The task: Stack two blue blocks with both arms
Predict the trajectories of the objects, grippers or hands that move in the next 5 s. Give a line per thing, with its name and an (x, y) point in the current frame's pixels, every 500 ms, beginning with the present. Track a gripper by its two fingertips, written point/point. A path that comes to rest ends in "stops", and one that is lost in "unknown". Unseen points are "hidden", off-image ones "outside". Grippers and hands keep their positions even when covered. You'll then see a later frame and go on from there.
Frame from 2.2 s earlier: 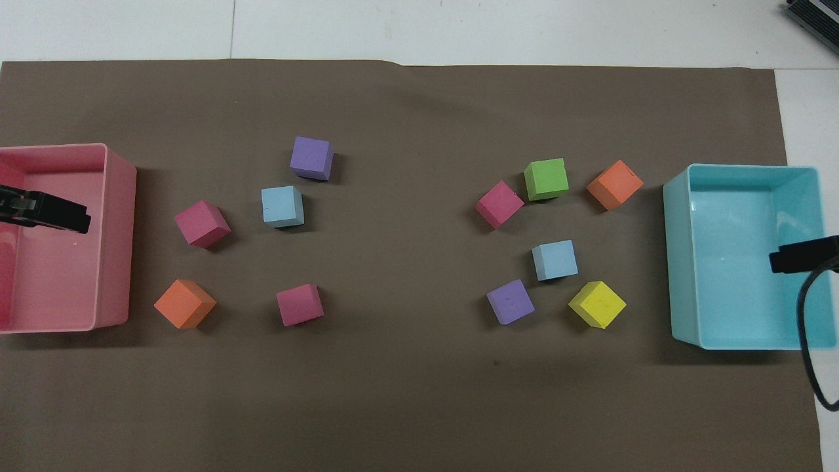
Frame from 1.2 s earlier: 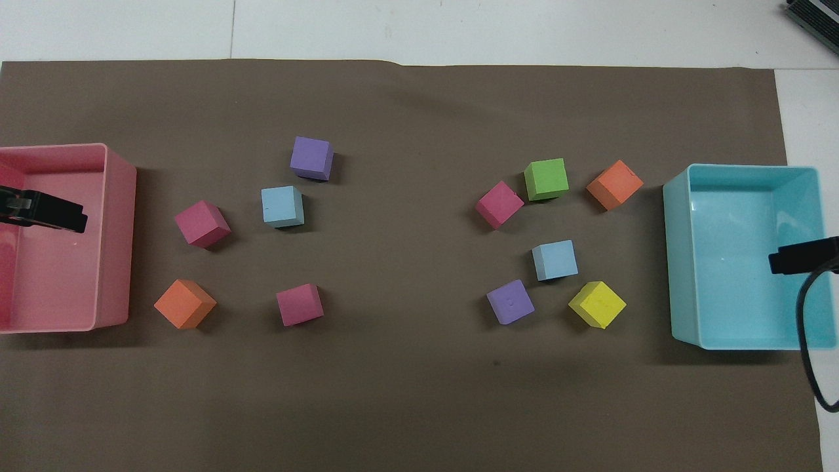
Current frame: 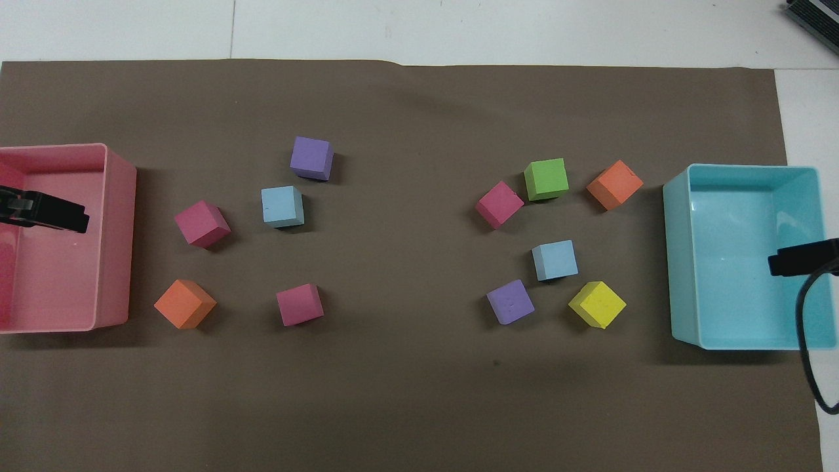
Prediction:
robot's left gripper: (74, 221)/outside (74, 216)/outside (73, 208)/outside (74, 204)/outside (82, 202)/(2, 191) stops
robot's right gripper: outside/(779, 265) outside/(779, 267) outside/(778, 268) outside/(778, 268) outside/(778, 268) outside/(771, 270) (747, 253)/(677, 261) (663, 250)/(602, 255) (602, 251)/(551, 253) (594, 258)/(545, 258) (580, 258)/(534, 257)

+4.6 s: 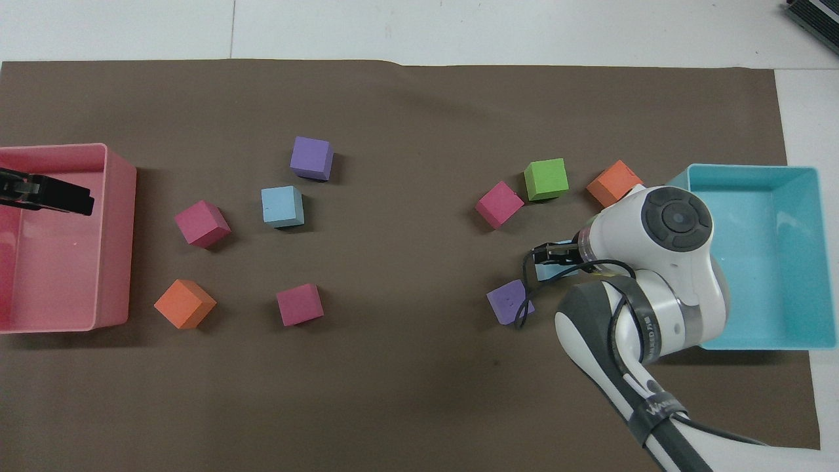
light blue block: (554, 260) (554, 260) (554, 260) (552, 260) (550, 258) (535, 253) (515, 248) hidden hidden hidden hidden
robot's left gripper: (79, 203)/(0, 193) (79, 203)/(1, 193) (82, 202)/(3, 192) (85, 201)/(6, 191) (89, 196)/(12, 186) (124, 159)/(52, 150) (200, 144)/(136, 139) (257, 153)/(201, 151) (286, 175)/(236, 177) (293, 185)/(245, 187) (299, 191)/(253, 196)
robot's right gripper: (591, 259)/(543, 258) (579, 258)/(534, 258) (578, 262)/(533, 262) (564, 263)/(537, 263) (570, 261)/(540, 262) (553, 253)/(520, 257) (482, 242)/(450, 246) (434, 235)/(405, 236) (422, 231)/(393, 232) (422, 237)/(394, 238) (421, 243)/(393, 245)

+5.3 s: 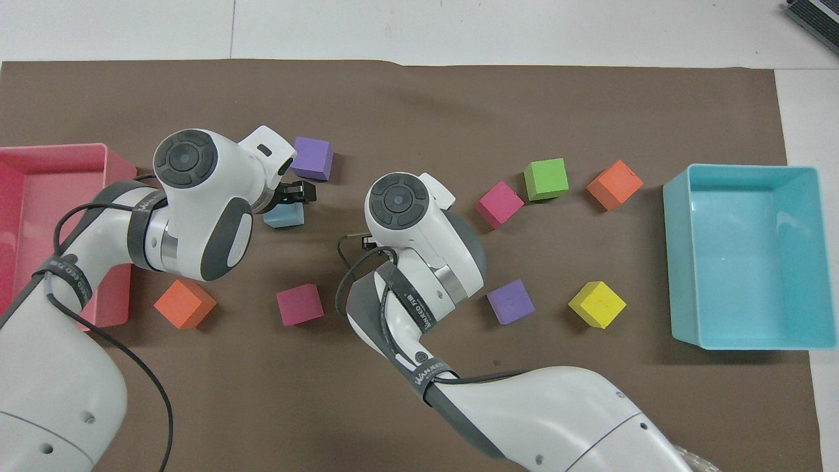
light blue block: (282, 206) (282, 206) (282, 206) (283, 204) (288, 199) (312, 197) (346, 205) (380, 224) (398, 241) stops
robot's left gripper: (301, 195)/(256, 200) (301, 198)/(256, 205) (300, 199)/(258, 206) (294, 203)/(267, 207) (294, 191)/(266, 196) (329, 193)/(299, 196) (380, 211)/(350, 213) (404, 228)/(374, 230) (411, 238)/(382, 239) stops
robot's right gripper: (417, 248)/(389, 250) (418, 250)/(387, 252) (429, 239)/(381, 240) (442, 229)/(395, 227) (448, 233)/(413, 230) (444, 241)/(433, 238) (445, 243)/(445, 243) (442, 247)/(442, 247) stops

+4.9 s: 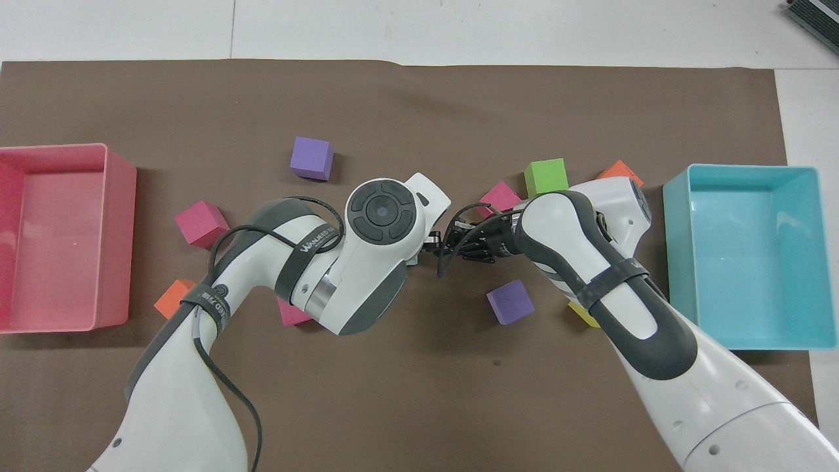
robot's left gripper: (410, 243)/(381, 244) (412, 241)/(382, 242) (419, 239)/(375, 241) (421, 239)/(372, 241) (402, 223)/(350, 227) (337, 208)/(281, 210) (259, 202)/(200, 199) (196, 195)/(130, 188) (99, 203)/(22, 193) (98, 221)/(21, 210) (99, 219)/(23, 208)
robot's right gripper: (437, 250)/(437, 249) (437, 250)/(437, 249) (437, 250)/(437, 249) (437, 250)/(437, 250) (437, 250)/(437, 250) (438, 242)/(438, 242) (470, 236)/(469, 236) (516, 229)/(515, 229) (575, 217)/(539, 224) (649, 201)/(586, 210) (761, 216)/(685, 218)

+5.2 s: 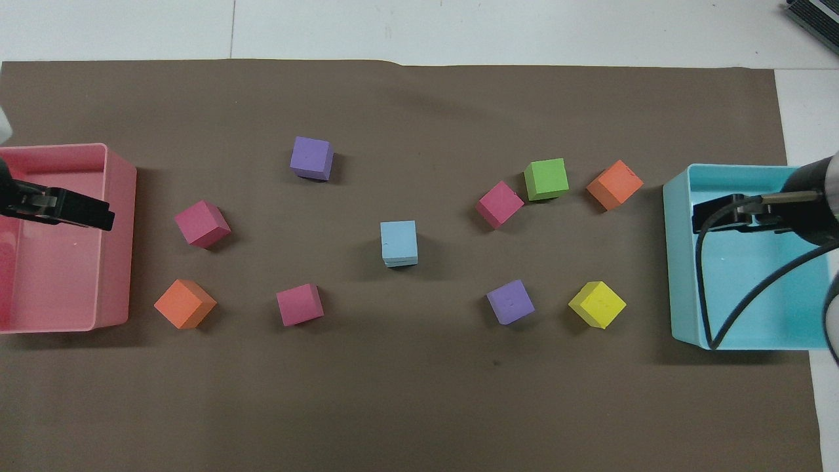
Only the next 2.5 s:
robot's left gripper: (101, 218)/(24, 209) (98, 217)/(20, 209) (111, 212)/(37, 203) (120, 215)/(47, 207) (114, 216)/(40, 209) (110, 217)/(35, 209)
robot's right gripper: (784, 229)/(707, 229) (831, 240)/(752, 238) outside/(771, 252) outside/(777, 254) stops

